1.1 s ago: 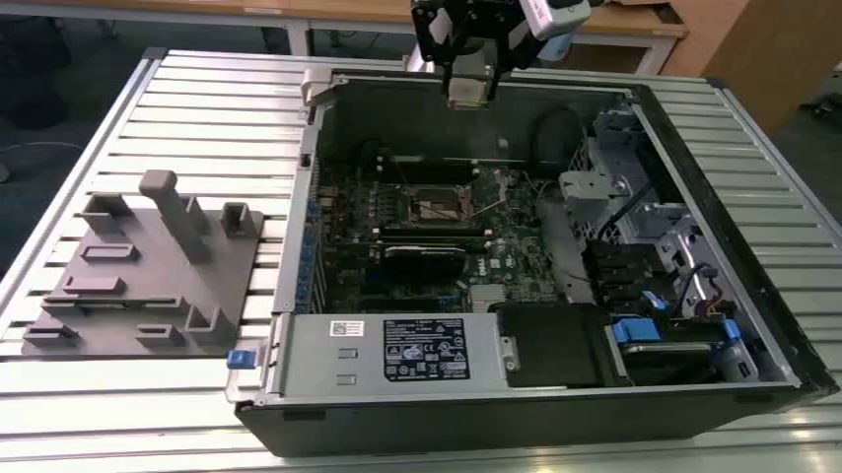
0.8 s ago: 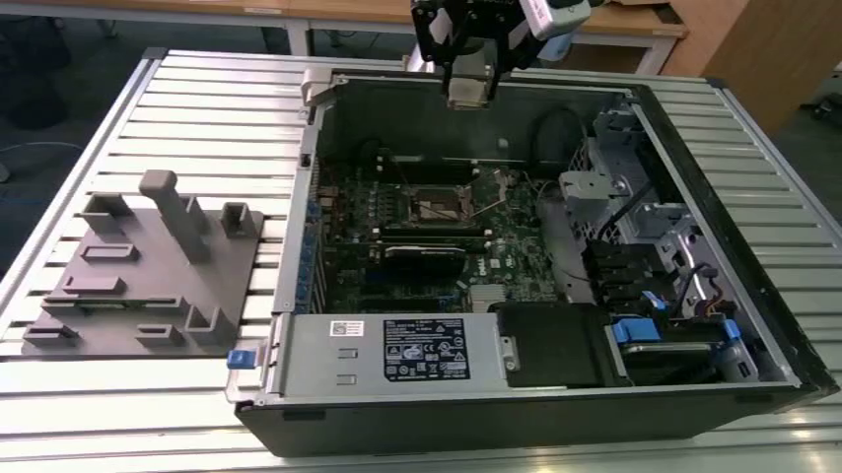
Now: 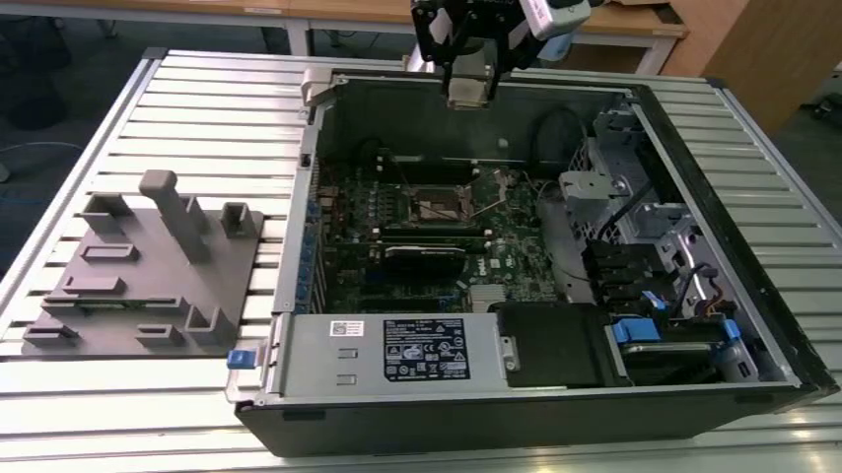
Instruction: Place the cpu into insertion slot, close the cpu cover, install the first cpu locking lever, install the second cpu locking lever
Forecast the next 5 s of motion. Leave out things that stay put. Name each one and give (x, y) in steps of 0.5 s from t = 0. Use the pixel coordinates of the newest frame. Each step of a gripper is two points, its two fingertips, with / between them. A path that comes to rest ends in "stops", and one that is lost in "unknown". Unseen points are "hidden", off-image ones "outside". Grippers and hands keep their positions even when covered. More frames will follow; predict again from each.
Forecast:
small gray block tool: (467, 92) (466, 95) (465, 98) (463, 101) (462, 104) (461, 107) (460, 110) (459, 113) (458, 118) (457, 123) (457, 127)
gripper: (483, 108)/(445, 106) (482, 111)/(445, 109) (482, 113)/(445, 111) (481, 117)/(444, 115) (479, 120)/(442, 119) (476, 124)/(440, 123) (476, 126)/(439, 125) (475, 128)/(439, 128) (474, 132)/(438, 131) (472, 137)/(437, 136) (471, 141)/(436, 141)

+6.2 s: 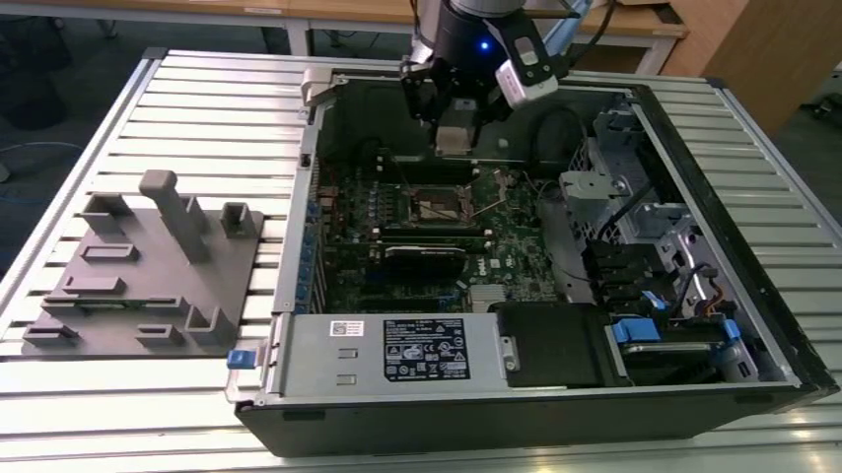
small gray block tool: (453, 141) (451, 144) (450, 148) (449, 151) (449, 153) (449, 156) (449, 159) stops
gripper: (468, 152)/(434, 152) (466, 155)/(432, 155) (465, 158)/(431, 159) (465, 162)/(431, 162) (464, 164)/(431, 164) (464, 166)/(431, 167) (464, 168)/(431, 169) (463, 171)/(430, 172) stops

